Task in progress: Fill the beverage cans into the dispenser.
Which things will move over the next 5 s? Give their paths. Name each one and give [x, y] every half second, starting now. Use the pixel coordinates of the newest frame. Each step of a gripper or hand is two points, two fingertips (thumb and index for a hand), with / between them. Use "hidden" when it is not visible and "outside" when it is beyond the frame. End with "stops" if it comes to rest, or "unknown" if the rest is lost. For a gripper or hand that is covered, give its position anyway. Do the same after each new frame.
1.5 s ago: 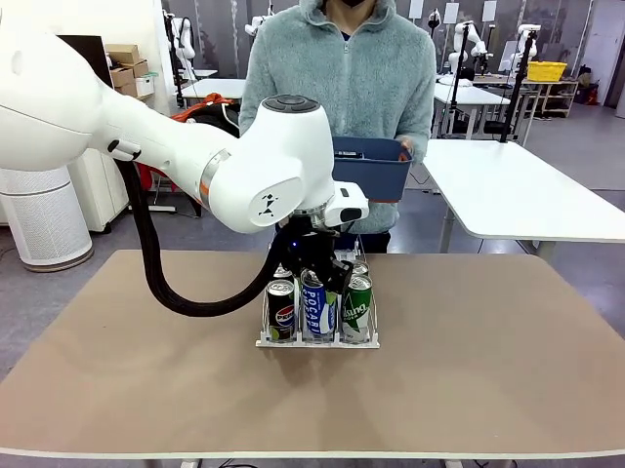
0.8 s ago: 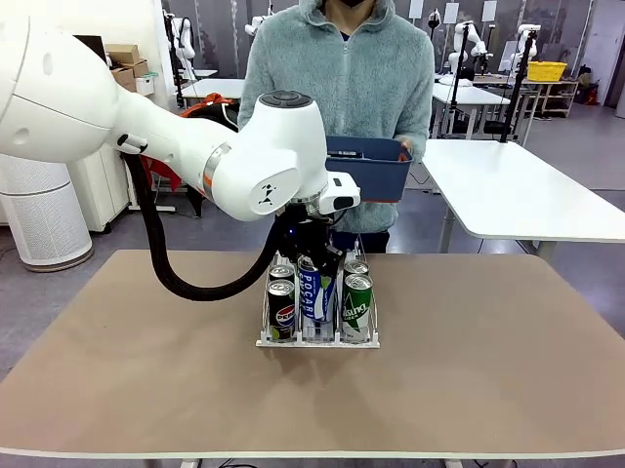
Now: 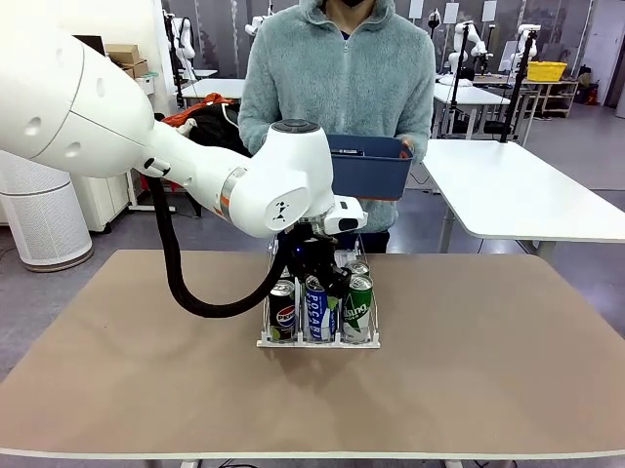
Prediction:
robot's left gripper: [334, 307]/[314, 296] [333, 307]/[311, 298] [339, 304]/[305, 289] [338, 278]/[300, 263] [341, 269]/[301, 253] [340, 272]/[300, 256] [341, 271]/[301, 255] [341, 271]/[301, 255] [317, 237]/[277, 221] [273, 126]/[232, 113] [251, 87]/[208, 77]

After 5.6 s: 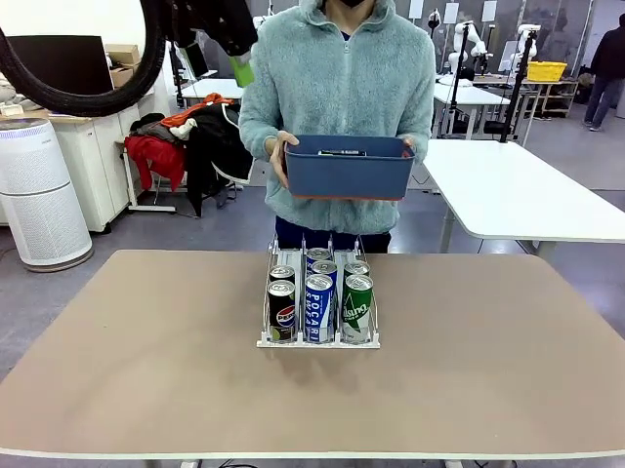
black Pepsi can: [342, 161] hidden hidden hidden [328, 121] [276, 78] [210, 109] [205, 114] [208, 110] [211, 117] [213, 120]
blue plastic bin: [349, 167] [350, 164] [351, 160] [351, 158] [349, 159] [345, 160] [332, 160] [330, 162] [333, 155] [336, 157] [338, 160]
hand on the left: [297, 142]/[286, 178] [306, 141]/[305, 164] [316, 140]/[323, 151] [325, 136]/[339, 140] [320, 118]/[335, 128] [266, 82]/[279, 87] [220, 110]/[203, 124] [217, 114]/[198, 129] [220, 110]/[200, 125] [229, 113]/[204, 131] [233, 116]/[205, 134]
hand on the right: [404, 141]/[405, 173] [403, 138]/[407, 172] [401, 134]/[409, 172] [400, 131]/[411, 172] [398, 133]/[408, 175] [393, 136]/[403, 176] [380, 138]/[388, 178] [378, 141]/[387, 179] [381, 133]/[390, 173] [385, 132]/[395, 175] [388, 135]/[397, 179]
robot's left gripper: [244, 82]/[204, 72] [198, 43]/[169, 33] [193, 12]/[162, 1] [200, 6]/outside stops

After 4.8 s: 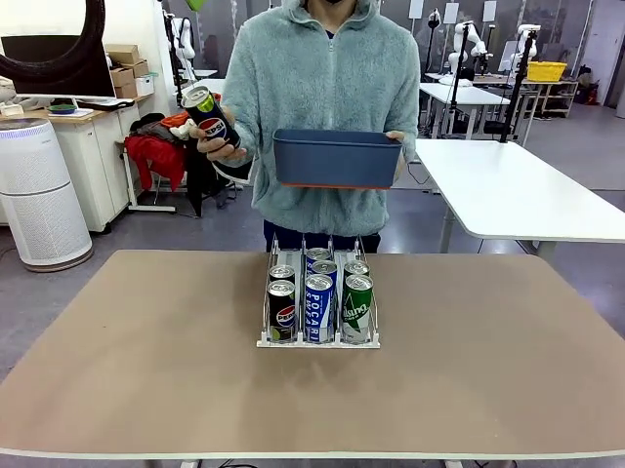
blue plastic bin: [337, 159] [340, 161] [342, 162] [343, 163] [343, 163] stops
hand on the right: [387, 135]/[395, 178] [389, 136]/[399, 179] [392, 138]/[401, 181] [393, 138]/[402, 182] [394, 138]/[403, 183] stops
robot's left gripper: [199, 6]/outside [200, 6]/outside [205, 34]/[178, 22] [210, 57]/[183, 44] [215, 80]/[189, 68] [216, 91]/[191, 80] [222, 104]/[195, 92] [222, 110]/[193, 98] [224, 119]/[195, 107] [221, 118]/[201, 110] [222, 120]/[204, 112]

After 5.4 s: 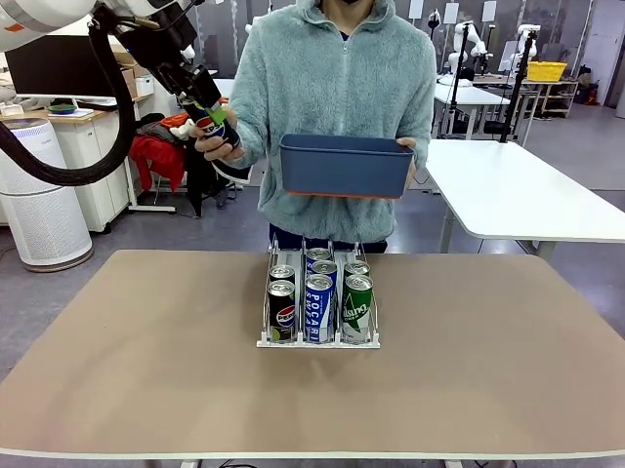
black Pepsi can: [210, 121] [210, 121] [210, 122] [210, 123] [210, 123] [210, 123] [210, 123] [210, 123] [210, 123] [215, 131] [239, 160]
blue plastic bin: [346, 166] [347, 165] [344, 164] [340, 163] [331, 162] [328, 159] [329, 156] [331, 156] stops
hand on the left: [232, 115]/[203, 134] [232, 114]/[203, 134] [233, 108]/[188, 140] [238, 106]/[187, 149] [261, 123]/[240, 166] [271, 127]/[262, 170] [273, 123]/[263, 167] [275, 123]/[265, 167] [277, 126]/[267, 170] stops
hand on the right: [396, 141]/[406, 185] [397, 140]/[407, 185] [396, 140]/[405, 184] [394, 140]/[402, 183] [392, 137]/[395, 179] [389, 135]/[392, 175] [388, 132]/[393, 172] [392, 131]/[394, 173] stops
robot's left gripper: [221, 120]/[204, 112] [221, 120]/[204, 112] [221, 120]/[204, 112] [222, 120]/[204, 112] [222, 120]/[204, 112] [222, 120]/[204, 113] [222, 120]/[204, 113] [222, 120]/[204, 113] [222, 120]/[204, 113] [223, 124]/[206, 117] [253, 162]/[236, 154]

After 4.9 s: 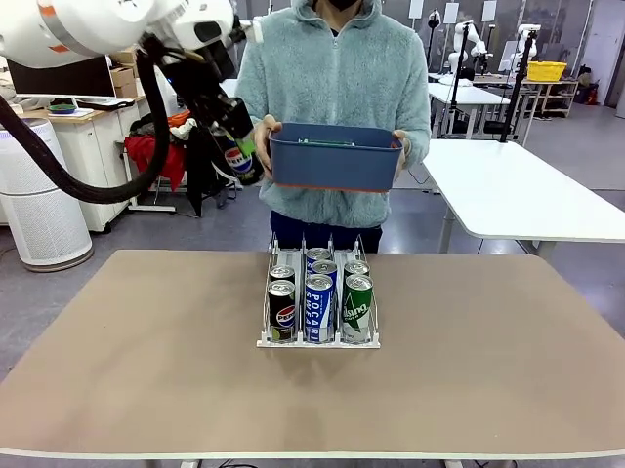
black Pepsi can: [237, 154] [246, 182] [247, 183] [252, 200] [259, 242] [259, 262] [263, 264] [275, 272] [282, 280] [282, 292] [277, 314]
robot's left gripper: [250, 152]/[232, 144] [259, 181]/[242, 172] [259, 182]/[242, 173] [265, 192]/[247, 182] [273, 257]/[254, 238] [273, 268]/[255, 248] [272, 268]/[254, 248] [287, 277]/[273, 257] [296, 284]/[283, 262] [296, 302]/[283, 279] [287, 326]/[274, 303]

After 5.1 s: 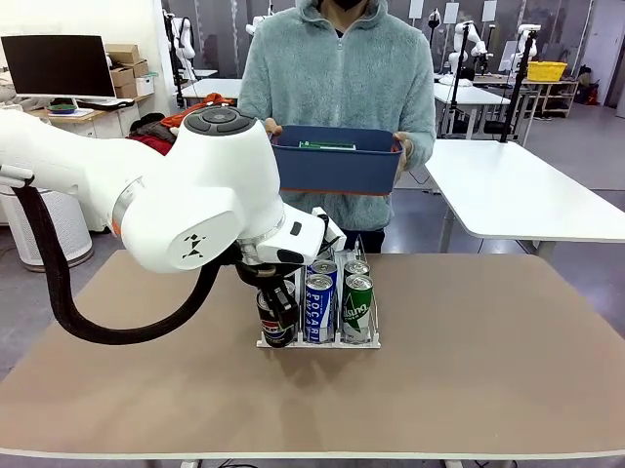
black Pepsi can: [276, 318] [276, 315] [276, 313] [275, 310] [273, 304] [279, 296] [284, 296] [284, 302] [283, 306] stops
black Pepsi can: [281, 311] [282, 310] [282, 310] [283, 308] [287, 302] [288, 294] stops
black Pepsi can: hidden hidden hidden [284, 293] [285, 289] [285, 282] [285, 278] hidden hidden hidden hidden
robot's left gripper: [287, 326]/[274, 303] [288, 327]/[275, 303] [286, 326]/[276, 303] [283, 318]/[274, 297] [281, 313]/[272, 293] [287, 303]/[278, 285] [293, 304]/[285, 287] [292, 313]/[284, 296] [292, 312]/[284, 297] [293, 314]/[283, 293] [299, 306]/[286, 280]

